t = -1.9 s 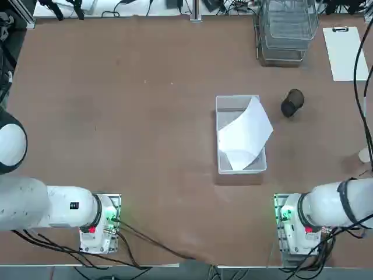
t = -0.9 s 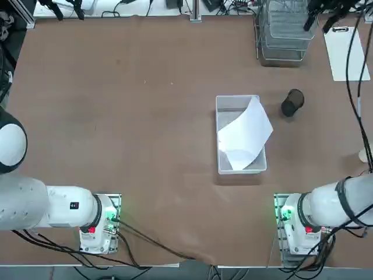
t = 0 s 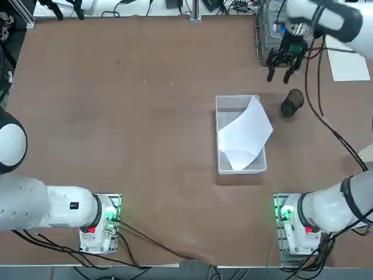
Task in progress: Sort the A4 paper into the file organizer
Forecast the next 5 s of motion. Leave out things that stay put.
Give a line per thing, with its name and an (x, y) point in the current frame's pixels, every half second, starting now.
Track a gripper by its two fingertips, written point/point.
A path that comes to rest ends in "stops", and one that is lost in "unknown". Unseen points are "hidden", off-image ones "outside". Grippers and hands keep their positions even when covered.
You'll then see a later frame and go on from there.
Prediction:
white A4 paper sheet: (245, 134) (245, 134) (245, 134) (245, 134) (245, 135) (247, 131) (261, 96) (288, 52) (303, 29) (314, 14) (318, 1)
right gripper: (269, 81)/(286, 83) (263, 97)/(279, 98) (258, 111)/(272, 112) (259, 121)/(272, 122) (260, 124)/(268, 122) (264, 119)/(268, 118) (280, 84)/(284, 83) (313, 42)/(316, 41) outside outside outside

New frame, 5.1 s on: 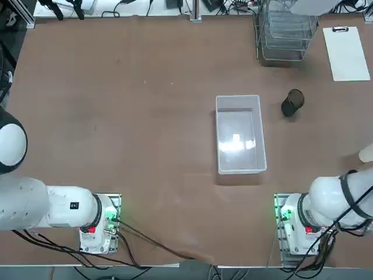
white A4 paper sheet: (315, 1) (310, 1) (305, 1) (297, 0) (295, 1) (300, 3) (299, 5) (293, 6) (287, 7) (285, 4) (284, 2)

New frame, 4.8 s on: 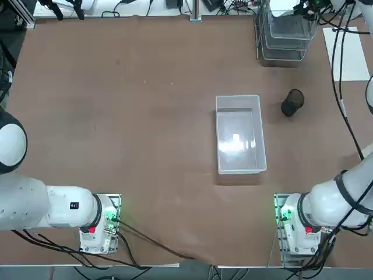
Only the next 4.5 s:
white A4 paper sheet: (284, 3) (284, 2) (283, 1) (285, 5) (290, 14) stops
right gripper: (293, 9)/(294, 13) (293, 6)/(293, 11) (290, 6)/(290, 11) (290, 5)/(290, 16) (291, 3)/(294, 24) (296, 4)/(307, 21) (308, 6)/(324, 16) (318, 11)/(338, 14) (319, 15)/(340, 16) (320, 19)/(342, 19)

